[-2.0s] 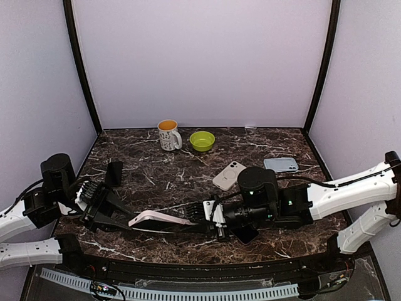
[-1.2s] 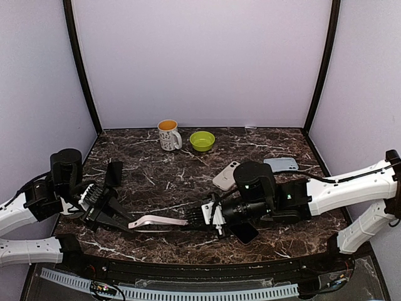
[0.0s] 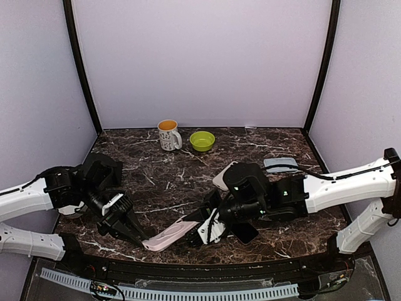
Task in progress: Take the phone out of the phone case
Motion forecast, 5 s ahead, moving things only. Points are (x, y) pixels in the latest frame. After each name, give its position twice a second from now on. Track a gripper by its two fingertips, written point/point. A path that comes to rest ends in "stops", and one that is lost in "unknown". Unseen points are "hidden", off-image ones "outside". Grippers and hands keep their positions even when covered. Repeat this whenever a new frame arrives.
pink phone case: (172, 234) (172, 235) (179, 233) (178, 212) (177, 206) (177, 208) (178, 210) (178, 212) stops
black phone: (172, 235) (172, 236) (179, 234) (178, 214) (177, 209) (177, 211) (177, 214) (178, 215) stops
robot's left gripper: (148, 238)/(143, 244) (150, 232)/(142, 242) (142, 203)/(139, 220) (144, 203)/(142, 218) (148, 209)/(144, 223) (151, 210)/(147, 224) (151, 210)/(147, 224) (151, 211)/(147, 224) (154, 210)/(150, 224) stops
robot's right gripper: (186, 225)/(184, 221) (186, 225)/(185, 221) (197, 230)/(196, 226) (196, 214)/(197, 210) (196, 214)/(196, 210) (195, 218)/(195, 214) (195, 220)/(195, 216) (195, 223)/(195, 219) (197, 225)/(197, 221) (197, 227)/(197, 223) (196, 229)/(196, 225)

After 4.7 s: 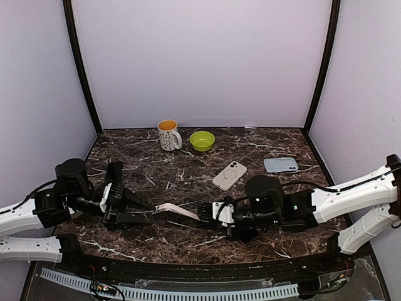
pink phone case: (180, 213) (180, 214) (180, 214) (178, 212) (176, 206) (176, 205) (175, 206) (174, 208) (174, 210) stops
black phone: (179, 217) (178, 218) (178, 218) (176, 216) (175, 210) (174, 209) (173, 210) (172, 212) (172, 213) stops
robot's right gripper: (197, 227)/(197, 223) (196, 229)/(196, 225) (197, 233)/(196, 230) (196, 226)/(196, 222) (195, 219)/(196, 215) (194, 218)/(194, 214) (194, 221)/(195, 217) (193, 222)/(193, 218) (191, 226)/(191, 222) (189, 230)/(189, 226) (186, 241)/(186, 216)

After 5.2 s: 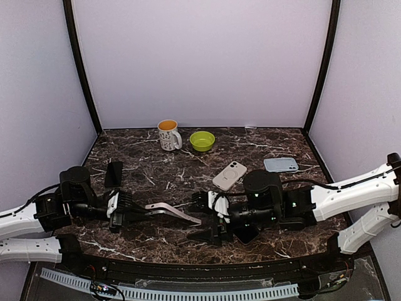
black phone: (172, 216) (168, 220) (168, 220) (167, 221) (166, 222) (165, 222) (164, 223) (162, 222) (161, 223) (162, 220) (163, 218)
robot's right gripper: (188, 238)/(188, 211) (174, 217)/(180, 193) (165, 213)/(171, 194) (162, 216)/(167, 199) (163, 217)/(167, 203) (162, 220)/(164, 210) (162, 218)/(165, 206) (162, 217)/(164, 210) (162, 220)/(163, 216) (163, 220)/(164, 216) (166, 216)/(167, 213)

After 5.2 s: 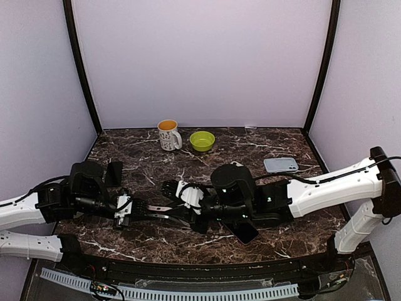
pink phone case: (173, 215) (174, 213) (175, 212) (189, 217) (189, 211) (189, 205) (180, 188) (183, 174) (185, 179) stops
black phone: (164, 217) (162, 214) (159, 209) (158, 201) (155, 197) (152, 192) (153, 193) (157, 195) (158, 193) (151, 187) (142, 185)
robot's left gripper: (154, 212)/(154, 215) (152, 208)/(152, 211) (149, 203)/(149, 206) (145, 194)/(145, 197) (134, 173)/(134, 177) (132, 186)/(132, 190) (133, 190)/(134, 194) (140, 193)/(140, 196) (146, 190)/(146, 192) (142, 182)/(144, 182) (129, 180)/(131, 180)
robot's right gripper: (166, 215)/(167, 212) (166, 213)/(167, 209) (167, 209)/(168, 205) (183, 211)/(184, 208) (201, 202)/(203, 199) (200, 186)/(202, 185) (190, 164)/(191, 164) (196, 158)/(198, 161) (205, 154)/(214, 160) (214, 148)/(228, 154) (230, 157)/(247, 162)

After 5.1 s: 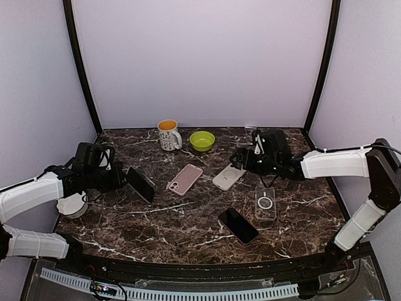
black phone: (140, 185) (146, 185) (151, 186) (152, 191) stops
phone in beige case: (229, 176) (229, 176) (229, 176) (229, 176) (229, 176) (229, 176) (229, 175) (229, 175) (228, 180) (219, 189) (214, 195)
robot's left gripper: (129, 180)/(130, 179) (135, 179)/(136, 179) (135, 196)/(139, 193) (133, 198)/(140, 193) (121, 195)/(135, 188) (106, 180)/(124, 176) (97, 178)/(116, 176) (97, 178)/(116, 177) (100, 180)/(118, 179) (106, 178)/(123, 179) (107, 178)/(124, 179)
robot's right gripper: (231, 158)/(248, 163) (234, 163)/(252, 168) (235, 164)/(253, 168) (237, 165)/(254, 169) (233, 168)/(255, 175) (223, 165)/(246, 172) (219, 173)/(241, 178) (220, 174)/(238, 177) (218, 181)/(238, 181) (211, 188)/(230, 186) (204, 197)/(227, 191)

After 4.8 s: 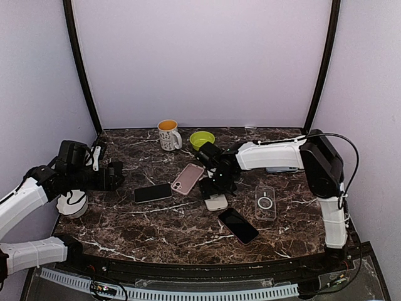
phone in beige case: (214, 194) (214, 195) (213, 196) (206, 188) (195, 188) (189, 202) (184, 213) (183, 217) (181, 220) (177, 215) (171, 202)
robot's left gripper: (107, 178)/(124, 179) (107, 178)/(124, 179) (106, 178)/(123, 179) (109, 165)/(125, 172) (121, 163)/(128, 188) (141, 182)/(140, 211) (157, 199)/(153, 219) (162, 200)/(159, 217) (163, 209)/(162, 214) (159, 209)/(159, 213) (153, 200)/(154, 204)
robot's right gripper: (205, 196)/(224, 191) (203, 198)/(227, 193) (203, 197)/(222, 194) (202, 191)/(220, 185) (186, 198)/(200, 193) (184, 207)/(195, 204) (182, 218)/(192, 213) (181, 223)/(191, 217) (180, 225)/(190, 220) (177, 196)/(191, 183) (198, 167)/(218, 152)

